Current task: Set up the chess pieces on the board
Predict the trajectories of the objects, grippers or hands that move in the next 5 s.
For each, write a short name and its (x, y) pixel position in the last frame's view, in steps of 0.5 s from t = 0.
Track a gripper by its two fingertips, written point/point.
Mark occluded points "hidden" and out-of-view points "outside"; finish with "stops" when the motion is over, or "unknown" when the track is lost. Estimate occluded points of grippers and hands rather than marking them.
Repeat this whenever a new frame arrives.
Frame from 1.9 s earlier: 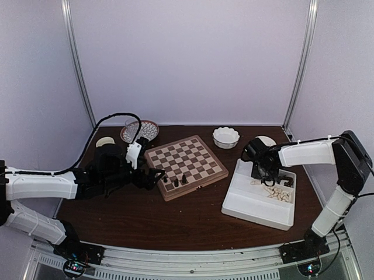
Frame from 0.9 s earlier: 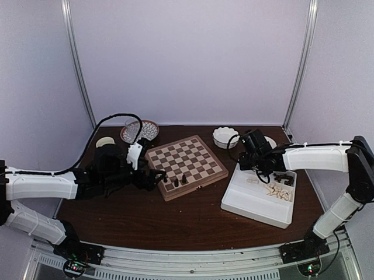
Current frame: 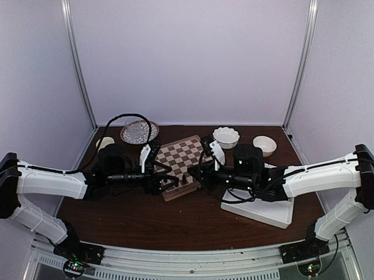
robot's left gripper: (172, 170)/(178, 181) (179, 175)/(181, 183) (180, 178)/(181, 183) (180, 179)/(181, 181) (180, 182)/(181, 184) (183, 188)/(184, 191) (186, 191)/(187, 195) (187, 192)/(188, 195) (186, 192)/(187, 196) (185, 184)/(190, 197) (167, 167)/(179, 181)
robot's right gripper: (189, 170)/(190, 169) (178, 169)/(179, 168) (173, 169)/(174, 168) (171, 170)/(173, 169) (182, 167)/(189, 162) (193, 179)/(203, 174) (184, 186)/(194, 181) (180, 188)/(189, 184) (186, 186)/(188, 185) (194, 179)/(196, 178) (210, 166)/(212, 166)

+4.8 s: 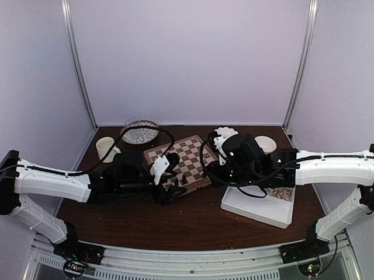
robot's left gripper: (176, 175)/(186, 190) (157, 162)/(172, 174) (154, 161)/(169, 173) (153, 160)/(169, 172) (153, 160)/(169, 172) (153, 160)/(169, 172) (153, 160)/(169, 172) (152, 160)/(169, 172) (152, 160)/(169, 172) (152, 163)/(168, 176) (150, 162)/(166, 175)
robot's right gripper: (205, 170)/(207, 169) (212, 167)/(214, 167) (207, 163)/(209, 163) (206, 164)/(207, 163) (207, 166)/(208, 165) (206, 167)/(208, 167) (204, 168)/(206, 168) (203, 169)/(207, 168) (201, 169)/(207, 167) (211, 156)/(217, 155) (250, 148)/(257, 147)

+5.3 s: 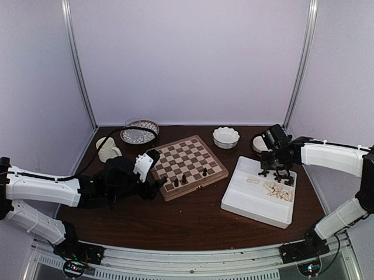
tall dark chess piece: (285, 177) (285, 177) hidden hidden (278, 177) (276, 176) (270, 171) (252, 167) (222, 168) (197, 171) (187, 174)
robot's left gripper: (149, 167)/(165, 181) (148, 167)/(164, 180) (148, 166)/(164, 179) (148, 166)/(164, 179) (147, 164)/(163, 177) (147, 163)/(163, 177) (152, 166)/(167, 181) (162, 172)/(174, 189) (169, 181)/(177, 199) (170, 179)/(177, 197) (172, 183)/(176, 197)
robot's right gripper: (266, 163)/(272, 163) (274, 171)/(280, 172) (280, 173)/(285, 176) (279, 175)/(284, 178) (281, 173)/(284, 175) (277, 169)/(280, 171) (272, 167)/(274, 168) (255, 162)/(257, 163) (221, 164)/(222, 164) (189, 172)/(191, 171) (174, 179)/(176, 178)

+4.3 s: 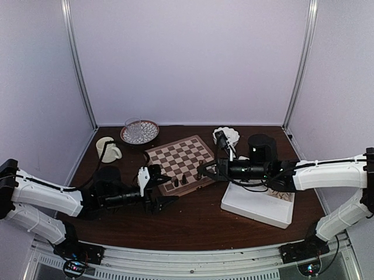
tall dark chess piece: (200, 170) (190, 173) (180, 176) (172, 178) (170, 178) (168, 177) stops
robot's left gripper: (171, 179)/(178, 198) (171, 182)/(176, 197) (172, 184)/(176, 197) (168, 181)/(172, 195) (166, 182)/(169, 193) (166, 181)/(169, 193) (165, 181)/(167, 190) (164, 179)/(169, 194) (165, 181)/(168, 193) (166, 183)/(168, 191) (168, 186)/(168, 189)
robot's right gripper: (198, 170)/(199, 170) (177, 176)/(179, 176) (174, 179)/(175, 178) (169, 179)/(171, 178) (167, 178)/(168, 177) (164, 177)/(166, 177) stops

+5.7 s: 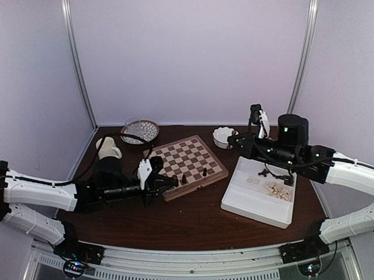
tall dark chess piece: (175, 180) (172, 179) (171, 179) (172, 181) (172, 183) (174, 186) (178, 191) (186, 199) hidden hidden hidden
robot's left gripper: (173, 180)/(174, 183) (169, 177)/(170, 179) (169, 179)/(170, 181) (170, 182)/(171, 184) (170, 184)/(171, 186) (172, 187)/(173, 189) (178, 191)/(179, 193) (185, 202)/(186, 203) (188, 205)/(189, 207) stops
robot's right gripper: (228, 140)/(231, 140) (259, 151)/(262, 151) (269, 167)/(272, 167) (262, 171)/(271, 175) (252, 152)/(263, 154) (228, 159)/(246, 148) (205, 192)/(214, 166) (197, 209)/(197, 192) (192, 209)/(190, 198) (191, 209)/(190, 200) (191, 205)/(190, 202)

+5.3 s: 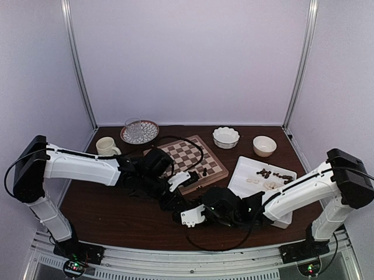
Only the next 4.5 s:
tall dark chess piece: hidden hidden (182, 192) (180, 191) (179, 190) (179, 190) (178, 189) (178, 188) (175, 180) (172, 170)
robot's left gripper: (186, 206)/(188, 209) (180, 197)/(184, 204) (171, 188)/(175, 198) (173, 183)/(177, 194) (176, 188)/(178, 195) (178, 189)/(179, 194) (179, 189)/(180, 192) (177, 188)/(177, 190) (172, 175)/(173, 177) (171, 164)/(172, 165)
robot's right gripper: (191, 205)/(191, 201) (193, 193)/(194, 189) (187, 195)/(188, 191) (182, 192)/(183, 188) (181, 193)/(182, 189) (180, 196)/(181, 192) (179, 195)/(180, 191) (177, 200)/(183, 186) (189, 188)/(202, 167) (217, 162)/(240, 148)

